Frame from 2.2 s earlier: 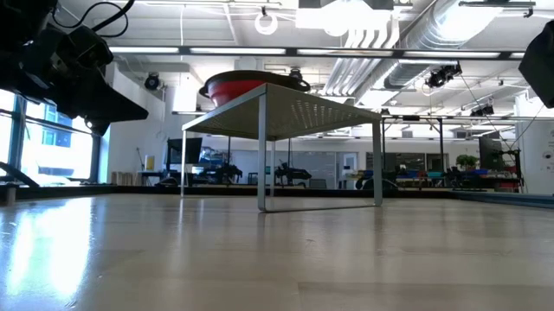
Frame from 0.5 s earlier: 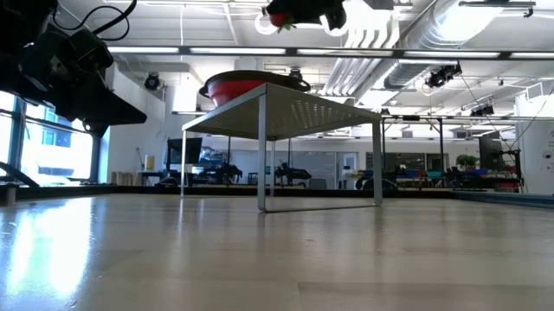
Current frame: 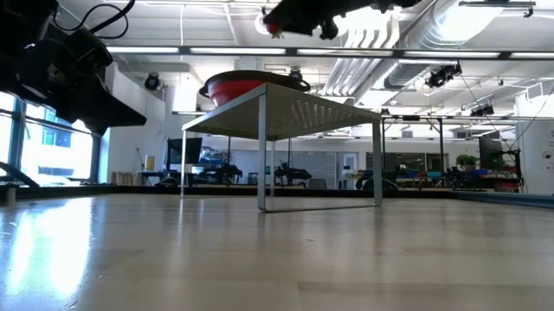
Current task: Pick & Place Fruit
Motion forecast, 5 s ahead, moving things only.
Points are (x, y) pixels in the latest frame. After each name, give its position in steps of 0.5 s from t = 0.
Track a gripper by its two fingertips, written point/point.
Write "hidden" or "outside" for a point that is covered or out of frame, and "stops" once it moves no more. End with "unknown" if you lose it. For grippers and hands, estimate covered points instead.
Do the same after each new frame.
red toy strawberry: (274, 28) (274, 47) (268, 61) hidden hidden hidden hidden hidden hidden hidden hidden
robot's right gripper: (267, 17)/(274, 23) (266, 39)/(272, 44) (261, 52)/(266, 58) (259, 51)/(264, 56) (260, 52)/(266, 58) (257, 48)/(265, 58) (256, 48)/(264, 58) (259, 35)/(268, 48) (317, 2)/(320, 20) outside/(375, 5) (369, 4)/(369, 5)

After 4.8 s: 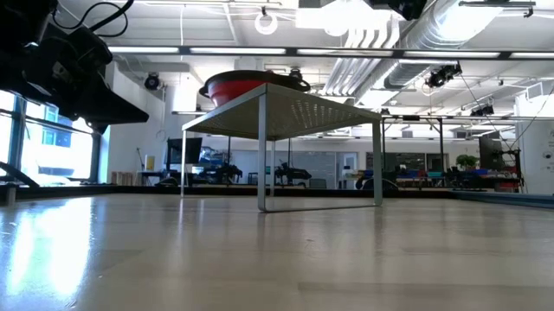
robot's left gripper: (147, 116)/(147, 116) (151, 104)/(151, 104) (150, 78)/(150, 78) (135, 71)/(135, 71) (128, 71)/(128, 71) (110, 59)/(110, 59) (110, 71)/(110, 71) (98, 65)/(98, 65) (100, 61)/(100, 61) stops
robot's right gripper: outside/(372, 3) (353, 15)/(353, 15) (353, 21)/(353, 21) (387, 18)/(387, 18) (406, 24)/(406, 24) (410, 25)/(410, 25) (408, 28)/(408, 28) (406, 43)/(406, 43) (408, 38)/(408, 38) (432, 15)/(432, 15) (457, 5)/(457, 5)

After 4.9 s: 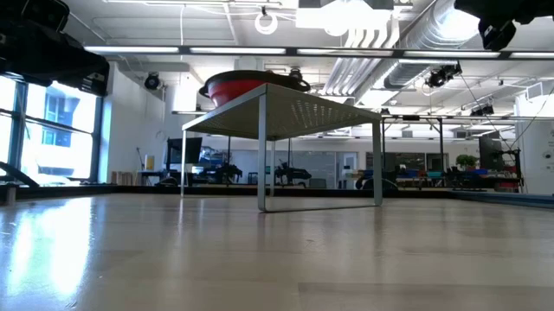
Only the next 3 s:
robot's right gripper: (454, 7)/(454, 7) outside (445, 31)/(445, 31) (435, 64)/(435, 64) (441, 74)/(441, 74) stops

